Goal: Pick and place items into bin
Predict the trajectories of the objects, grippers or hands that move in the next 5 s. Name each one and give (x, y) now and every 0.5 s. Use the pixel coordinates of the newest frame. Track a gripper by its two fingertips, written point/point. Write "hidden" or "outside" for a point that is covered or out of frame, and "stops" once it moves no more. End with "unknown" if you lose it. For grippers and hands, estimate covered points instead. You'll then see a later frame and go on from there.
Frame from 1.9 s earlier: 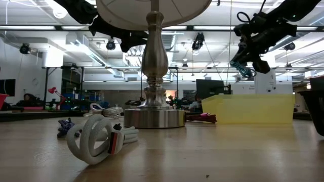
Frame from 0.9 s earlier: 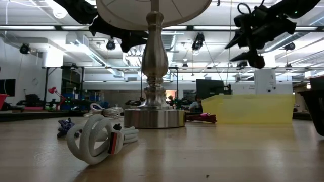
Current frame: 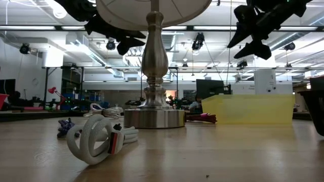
robot's left gripper: (143, 43)/(144, 37) (138, 51)/(139, 45) (133, 52)/(133, 47) stops
robot's right gripper: (228, 49)/(233, 58) (223, 53)/(228, 62) (214, 67)/(218, 74) (196, 85)/(200, 90) (189, 87)/(193, 91) (177, 97)/(181, 100) (175, 107)/(178, 111) (179, 106)/(182, 110) (181, 107)/(184, 112) (186, 111)/(189, 115) (192, 114)/(193, 117)

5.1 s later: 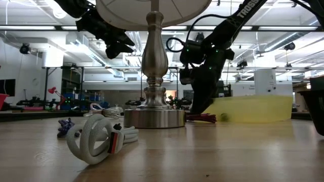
dark red bundled cable: (195, 117) (195, 117) (196, 117) (200, 118) (199, 113) (198, 98) (201, 85) hidden hidden hidden hidden
robot's left gripper: (132, 51)/(132, 45) (132, 51)/(132, 45) (132, 51)/(132, 46) (132, 51)/(132, 46) (132, 51)/(133, 45) (132, 51)/(132, 46) (132, 51)/(132, 46) (132, 51)/(132, 46) (121, 42)/(122, 36) (94, 23)/(95, 15) (81, 29)/(86, 21)
robot's right gripper: (192, 114)/(194, 117) (182, 100)/(183, 103) (190, 109)/(190, 111) (201, 118)/(199, 120) (203, 121)/(202, 121) (192, 98)/(192, 98) (215, 85)/(215, 85) (239, 90)/(241, 90) (237, 85)/(243, 85) (241, 76)/(245, 74) (243, 75)/(246, 73)

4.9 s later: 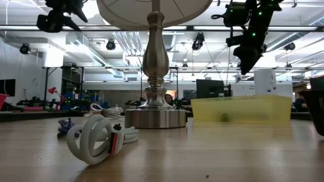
metal table lamp: (155, 64) (159, 63) (162, 61) (158, 62) (154, 64) stops
purple braided cable: (67, 128) (67, 128) (67, 128) (67, 128) (67, 128) (67, 128) (67, 128) (67, 128) (69, 128) (62, 127) (43, 123)
robot's left gripper: (82, 31)/(87, 24) outside outside outside outside (69, 9)/outside (52, 42)/(66, 38) (59, 79)/(75, 74) (64, 116)/(82, 111) (69, 130)/(81, 126) (61, 121)/(61, 121)
robot's right gripper: (243, 75)/(246, 73) (243, 75)/(246, 73) (244, 76)/(246, 73) (220, 53)/(223, 53) (223, 58)/(225, 57) (229, 70)/(232, 69) (230, 73)/(232, 72) (226, 72)/(229, 70) stops

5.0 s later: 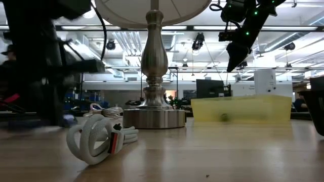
purple braided cable: (43, 123) (36, 67) hidden hidden hidden hidden hidden hidden hidden hidden hidden
robot's left gripper: (61, 121)/(61, 121) (53, 68)/(54, 68) outside outside outside outside outside outside outside outside outside
robot's right gripper: (227, 72)/(229, 71) (228, 72)/(229, 70) (230, 69)/(228, 71) (268, 23)/(257, 36) outside outside outside outside outside outside outside

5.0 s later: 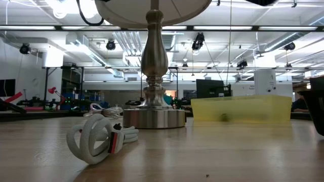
purple braided cable: hidden (268, 45) (252, 39) (260, 64) (247, 71) (242, 80) (237, 89) hidden hidden hidden hidden
robot's left gripper: outside outside outside outside outside outside outside outside outside (96, 31)/(115, 2) (84, 92)/(105, 73)
robot's right gripper: outside (269, 25)/(269, 25) (254, 24)/(254, 24) (259, 51)/(259, 51) (248, 59)/(248, 59) (240, 74)/(240, 74) (236, 76)/(236, 76) (233, 76)/(238, 77) (230, 65)/(236, 71) stops

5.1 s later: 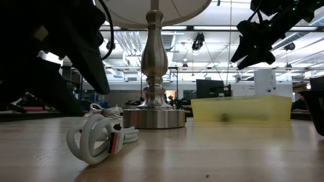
thick white braided cable: (101, 139) (101, 139) (101, 139) (101, 146) hidden hidden hidden hidden hidden hidden hidden
robot's left gripper: (89, 89)/(109, 69) (92, 99)/(112, 81) (105, 89)/(124, 69) (107, 131)/(133, 106) (111, 137)/(120, 128) (159, 24)/(161, 20) outside outside outside outside outside
robot's right gripper: (231, 63)/(237, 68) (231, 63)/(236, 68) (231, 63)/(236, 68) (231, 63)/(236, 68) (231, 63)/(236, 68) (233, 52)/(236, 63) outside/(247, 3) outside outside outside outside

